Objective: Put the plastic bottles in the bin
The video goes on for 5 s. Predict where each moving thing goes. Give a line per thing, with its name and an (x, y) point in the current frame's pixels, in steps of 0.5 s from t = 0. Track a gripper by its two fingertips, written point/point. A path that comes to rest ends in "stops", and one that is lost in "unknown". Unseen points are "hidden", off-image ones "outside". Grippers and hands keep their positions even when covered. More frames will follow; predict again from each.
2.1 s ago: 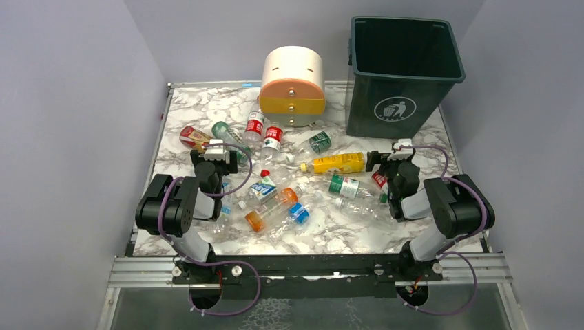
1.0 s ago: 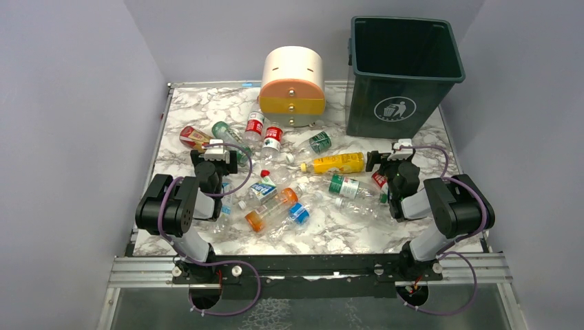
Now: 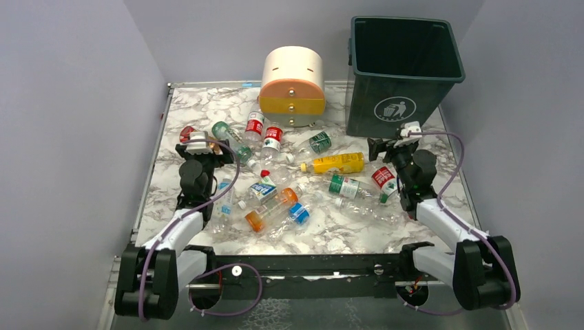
clear bottle with red label and red cap: (391, 188) (391, 188) (391, 188) (391, 188) (391, 188) (391, 188) (391, 190) (389, 192) (391, 184) (393, 176) (395, 143)
clear unlabelled bottle with white cap: (370, 211) (370, 211) (370, 211) (370, 211) (370, 211) (370, 211) (368, 214) (364, 220) (362, 223) stops
robot's left gripper: (200, 141)/(227, 139) (205, 122)/(231, 122) (213, 109)/(230, 103) (236, 114)/(252, 115) (255, 135)/(266, 133) (254, 152)/(267, 149) (267, 162)/(283, 161) (269, 156)/(285, 156) (267, 154)/(284, 153) (264, 174)/(280, 173) (264, 175)/(280, 173)
robot's right gripper: (369, 138)/(396, 131) (366, 123)/(391, 114) (371, 114)/(395, 110) (359, 135)/(378, 136) (363, 161)/(385, 165) (371, 171)/(396, 176) (373, 176)/(398, 180) (375, 178)/(394, 182) (377, 175)/(395, 178) (380, 159)/(398, 163) (386, 125)/(404, 129)

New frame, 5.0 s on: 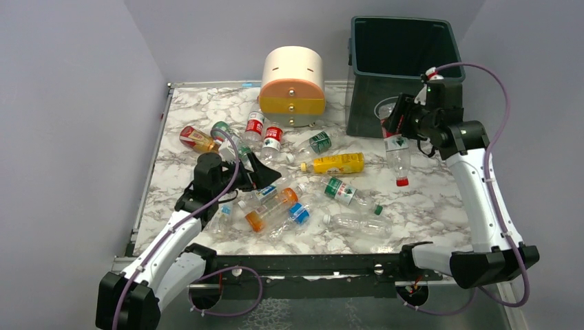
clear bottle with red label and red cap: (395, 143) (386, 93) (380, 45) (398, 27) (391, 39) hidden hidden hidden hidden hidden hidden
robot's left gripper: (264, 175)/(280, 173) (265, 171)/(281, 169) (263, 156)/(282, 154) (261, 151)/(281, 149) (254, 145)/(275, 140) (253, 141)/(275, 136) (255, 150)/(277, 148) (255, 168)/(276, 169) (247, 171)/(270, 171) (249, 162)/(272, 162) (251, 163)/(274, 164)
robot's right gripper: (386, 124)/(404, 128) (382, 76)/(398, 81) (379, 21)/(393, 28) (407, 1)/(419, 10) (396, 19)/(405, 30) (386, 31)/(401, 47) (387, 35)/(402, 45) (349, 87)/(368, 94) (350, 140)/(373, 146) (353, 172)/(377, 173) (337, 191)/(360, 184)

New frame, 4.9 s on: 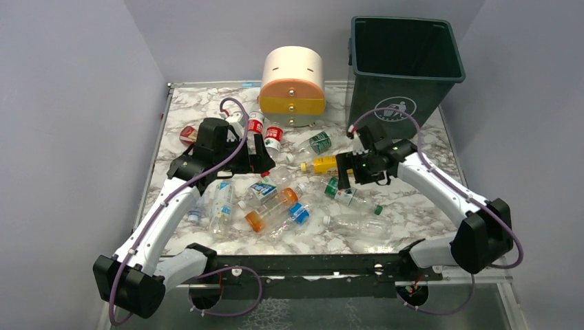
clear bottle with green label and green cap: (349, 194) (349, 194) (349, 194) (349, 196) (348, 193) (345, 178) (339, 154) (337, 123) (344, 94) (370, 45) (382, 22)
robot's left gripper: (251, 163)/(275, 164) (250, 163)/(273, 166) (248, 170)/(271, 174) (248, 175)/(271, 178) (248, 176)/(271, 178) (249, 176)/(271, 177) (249, 176)/(272, 178) stops
robot's right gripper: (340, 187)/(363, 181) (335, 195)/(358, 186) (336, 193)/(360, 184) (336, 195)/(358, 187) (337, 193)/(355, 186) (336, 178)/(352, 171) (333, 156)/(350, 150) (330, 128)/(349, 122) (337, 95)/(356, 91) (364, 44)/(384, 45) (379, 17)/(398, 20)

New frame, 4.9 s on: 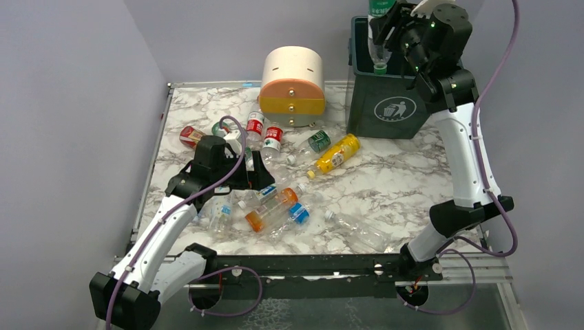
clear bottle with green label and green cap: (381, 24) (392, 12) (377, 34) (371, 35) hidden hidden hidden hidden hidden hidden hidden
clear unlabelled bottle with white cap: (360, 229) (360, 229) (360, 229) (360, 229) (360, 229) (360, 229) (360, 229) (359, 229) (359, 227) (358, 223) (356, 215)
robot's left gripper: (253, 178)/(274, 180) (252, 180)/(274, 181) (252, 181)/(273, 182) (251, 182)/(273, 183) (256, 184)/(276, 186) (284, 191)/(301, 202) (327, 200)/(340, 222) (342, 203)/(350, 228) (345, 214)/(351, 238) (348, 212)/(354, 236) (348, 211)/(353, 229)
robot's right gripper: (375, 20)/(395, 23) (389, 3)/(407, 7) (371, 29)/(388, 33) (360, 43)/(382, 48) (368, 34)/(396, 39) (373, 49)/(400, 52) (367, 75)/(391, 77) (370, 94)/(392, 94) (368, 104)/(390, 104) (367, 109)/(389, 109) (365, 111)/(386, 113)

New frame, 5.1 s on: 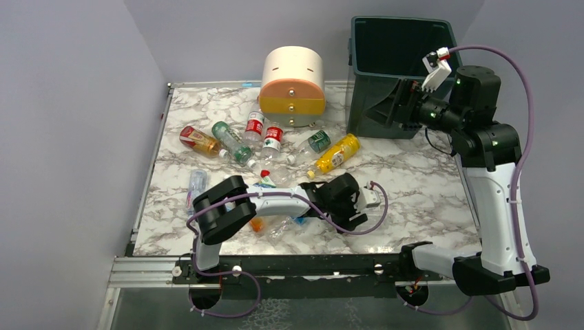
clear unlabelled bottle with white cap: (356, 214) (354, 203) (348, 194) (339, 188) (337, 177) (338, 171) (340, 171) (341, 170) (344, 169) stops
robot's left gripper: (347, 211)/(353, 229) (347, 205)/(354, 222) (338, 192)/(347, 209) (320, 184)/(332, 200) (316, 184)/(329, 198) (320, 179)/(336, 192) (321, 178)/(337, 190) (323, 176)/(339, 188) (325, 178)/(341, 189) (329, 175)/(345, 186) (331, 174)/(347, 186)
robot's right gripper: (365, 112)/(386, 113) (368, 107)/(389, 108) (387, 92)/(411, 96) (374, 111)/(396, 118) (361, 130)/(381, 139) (354, 138)/(371, 148) (351, 142)/(364, 152) (350, 143)/(361, 155) (350, 145)/(361, 156) (350, 149)/(361, 160) (352, 152)/(360, 160)

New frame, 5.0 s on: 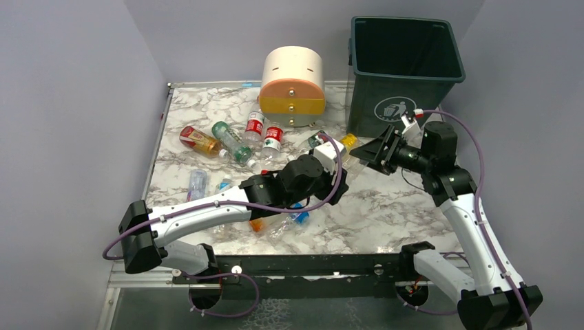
clear unlabelled bottle with white cap: (347, 167) (345, 165) (343, 145) (349, 86) (392, 46) (429, 42) (429, 48) hidden hidden hidden hidden
robot's left gripper: (331, 174)/(347, 186) (320, 169)/(345, 186) (299, 160)/(326, 175) (277, 165)/(304, 178) (273, 174)/(299, 186) (274, 176)/(301, 188) (276, 180)/(303, 192) (279, 192)/(304, 207) (280, 210)/(303, 226) (276, 221)/(299, 235) (280, 224)/(298, 236)
robot's right gripper: (352, 152)/(360, 160) (352, 152)/(360, 160) (352, 126)/(361, 134) (353, 69)/(363, 78) (422, 17)/(426, 31) (452, 25)/(455, 41) (451, 27)/(460, 49) (436, 38)/(447, 58) (393, 98)/(406, 109) (376, 131)/(389, 140) (373, 139)/(387, 147)

